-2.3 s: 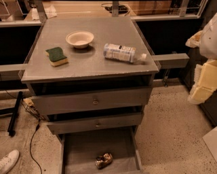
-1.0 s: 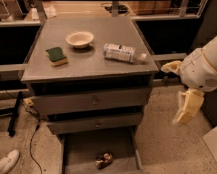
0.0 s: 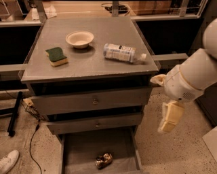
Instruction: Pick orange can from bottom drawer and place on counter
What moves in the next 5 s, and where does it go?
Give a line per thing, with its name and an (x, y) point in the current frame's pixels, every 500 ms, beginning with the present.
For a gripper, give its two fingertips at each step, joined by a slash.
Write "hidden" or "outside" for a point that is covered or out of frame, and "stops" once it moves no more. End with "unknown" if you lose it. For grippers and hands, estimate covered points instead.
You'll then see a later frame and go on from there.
robot gripper with yellow fingers: (151, 80)/(160, 131) (145, 84)/(154, 132) (136, 97)/(143, 144) (130, 108)/(135, 156) (130, 110)/(134, 158) (129, 114)/(132, 162) (128, 119)/(130, 165) (126, 123)/(126, 168) (123, 126)/(123, 168) (120, 127)/(120, 168) (118, 128)/(118, 169)

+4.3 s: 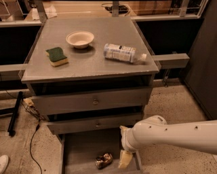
robot gripper with yellow fingers: (120, 127)/(120, 168) (119, 128)/(118, 168) (115, 129)/(115, 168) (113, 131)/(113, 169) (110, 133)/(112, 169) (108, 135)/(111, 170) (109, 136)/(112, 171) (112, 140)/(115, 173) (111, 141)/(115, 173) (108, 139)/(112, 172) (105, 138)/(109, 169)

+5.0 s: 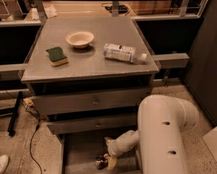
robot gripper with yellow fingers: (105, 138)/(109, 169) (105, 139)/(109, 170) (104, 141)/(108, 171) (103, 143)/(107, 172) (102, 144)/(106, 173) (102, 138)/(107, 167) (102, 137)/(106, 166) (101, 141)/(105, 168) (101, 148)/(104, 169) (100, 155)/(103, 171) (100, 158)/(102, 170)

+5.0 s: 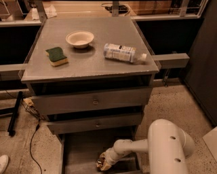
crushed orange can: (103, 163) (104, 164) (104, 164) (105, 163) (105, 161) (106, 159) (106, 157) (106, 154) (107, 150) (107, 149) (106, 147)
robot gripper with yellow fingers: (100, 158)/(102, 170) (100, 159)/(102, 171) (100, 159)/(102, 171) (101, 158)/(102, 170) (101, 156)/(103, 168) (102, 154)/(103, 166) (102, 152)/(103, 164) (103, 149)/(103, 162) (104, 144)/(104, 157) (103, 144)/(103, 157) (102, 141)/(103, 154)

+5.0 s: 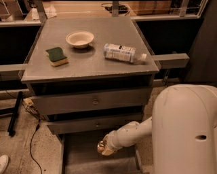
crushed orange can: (106, 147) (104, 146) (102, 145) (101, 143) (101, 142) (98, 137) (97, 134) (97, 132) (98, 132) (100, 129) (101, 123)
robot gripper with yellow fingers: (102, 141)/(103, 154) (101, 140)/(101, 153) (99, 138)/(99, 152) (98, 136)/(98, 151) (98, 136)/(98, 150) (95, 130)/(96, 145) (94, 127)/(94, 142) (94, 125)/(94, 140) (94, 124)/(95, 140) (96, 122)/(97, 138) (97, 115)/(98, 132)

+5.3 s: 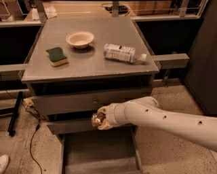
crushed orange can: (101, 119) (99, 115) (97, 113) (94, 109) (93, 107) (91, 102) (92, 104) (93, 103) (92, 98) (91, 91) (87, 83)
robot gripper with yellow fingers: (98, 111)/(99, 128) (96, 107)/(97, 125) (94, 104)/(95, 122) (91, 101)/(93, 119) (89, 99)/(91, 116) (86, 94)/(89, 112) (87, 95)/(90, 113) (88, 95)/(91, 113) (88, 89)/(91, 108) (87, 81)/(90, 101) (84, 73)/(87, 94)

